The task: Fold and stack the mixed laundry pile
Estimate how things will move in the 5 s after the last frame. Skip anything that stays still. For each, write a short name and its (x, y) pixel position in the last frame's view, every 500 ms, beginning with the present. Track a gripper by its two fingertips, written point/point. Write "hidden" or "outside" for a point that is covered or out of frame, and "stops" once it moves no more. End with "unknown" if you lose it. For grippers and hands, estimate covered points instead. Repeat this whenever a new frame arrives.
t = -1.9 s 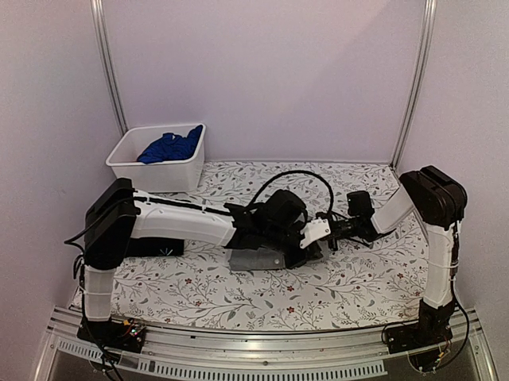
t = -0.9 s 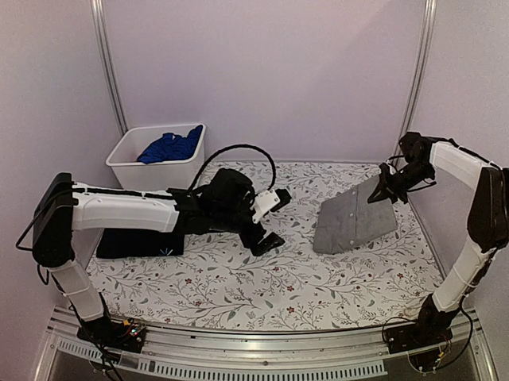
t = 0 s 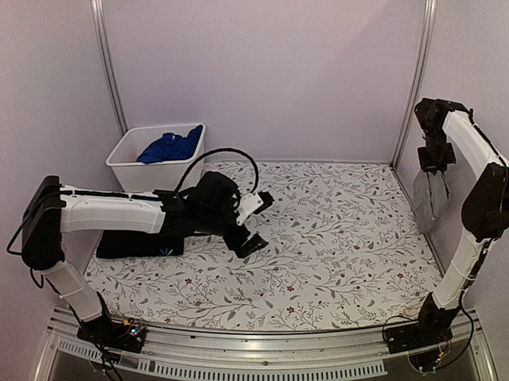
gray collared shirt: (430, 197) (396, 205) (364, 217) (337, 223) (309, 229) (292, 240) (289, 244) stops
robot's left gripper: (248, 218)/(265, 245) (224, 215)/(243, 237) (207, 218)/(227, 235) (203, 206)/(224, 212) (247, 201)/(266, 202) (226, 217)/(245, 212) (217, 220)/(235, 216) (243, 217)/(256, 215) (250, 216)/(259, 215) stops
robot's right gripper: (435, 173)/(437, 173) (376, 194)/(378, 193) (308, 228)/(311, 225) (246, 201)/(262, 203) (319, 190)/(327, 194) (290, 250)/(298, 251) (283, 246)/(293, 247) (330, 231)/(342, 236) (329, 238)/(341, 243) (328, 230)/(330, 231) (328, 230)/(329, 230)

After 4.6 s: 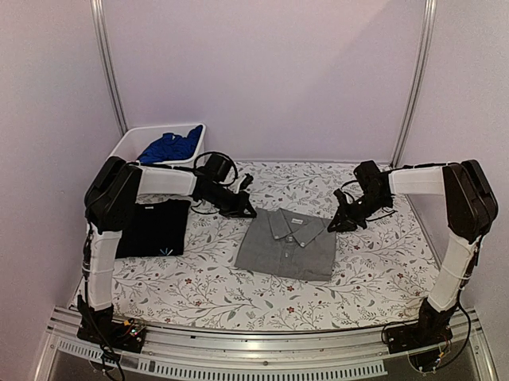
gray collared shirt: (289, 244) (288, 243) (287, 242) (287, 238) (286, 234) (284, 233) (284, 232) (283, 228) stops
robot's left gripper: (255, 216)/(256, 216) (253, 219)/(257, 218) (254, 217)/(254, 217) (251, 213)/(251, 213) (246, 215)/(246, 215) (243, 216)/(243, 216) (243, 217)/(243, 217) (231, 216)/(243, 214) (212, 186)/(234, 179) (190, 183)/(210, 172) (189, 195)/(209, 183)
robot's right gripper: (328, 230)/(330, 231) (328, 230)/(329, 230) (327, 226)/(328, 226) (327, 215)/(327, 215) (320, 218)/(323, 219) (316, 195)/(326, 200) (301, 239)/(305, 249) (301, 225)/(308, 232) (259, 215)/(268, 210) (242, 260)/(248, 252) (247, 256)/(247, 255)

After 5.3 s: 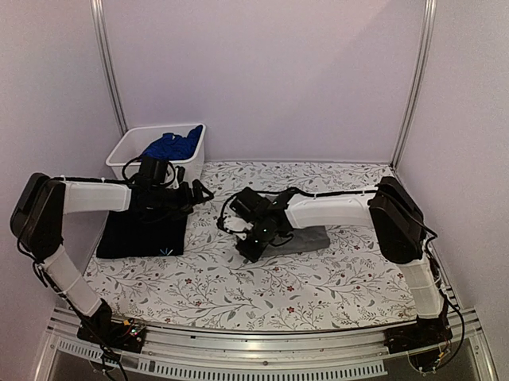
gray collared shirt: (282, 228) (277, 229) (271, 230) (265, 231) (248, 230) (228, 227) (211, 222) (193, 218) (179, 212) (170, 209) (157, 212)
robot's left gripper: (193, 210)/(212, 196) (207, 218)/(221, 198) (230, 231)/(239, 215) (237, 226)/(238, 226) (218, 225)/(218, 225) (198, 226)/(198, 226) (185, 220)/(186, 220) (172, 207)/(173, 207) (167, 193)/(168, 193) (157, 188)/(158, 188) (135, 200)/(136, 200)
robot's right gripper: (244, 253)/(244, 253) (230, 229)/(231, 229) (226, 230)/(227, 229) (221, 232)/(228, 225) (263, 200)/(279, 190) (270, 208)/(289, 200) (272, 209)/(291, 203) stops

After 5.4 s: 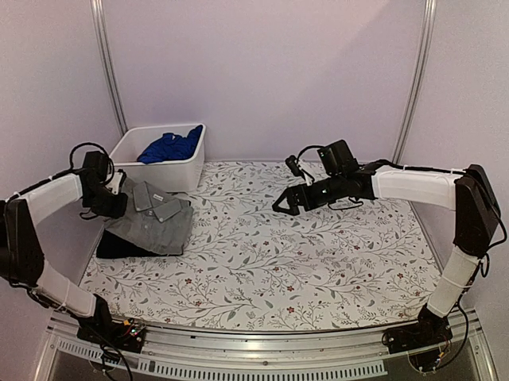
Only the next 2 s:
robot's left gripper: (122, 212)/(122, 212) (99, 216)/(126, 218) (91, 159)/(119, 153) (145, 144)/(172, 140) (211, 199)/(237, 202)
robot's right gripper: (273, 209)/(293, 203) (277, 208)/(296, 202) (298, 183)/(320, 180) (335, 159)/(358, 161) (334, 217)/(354, 224)

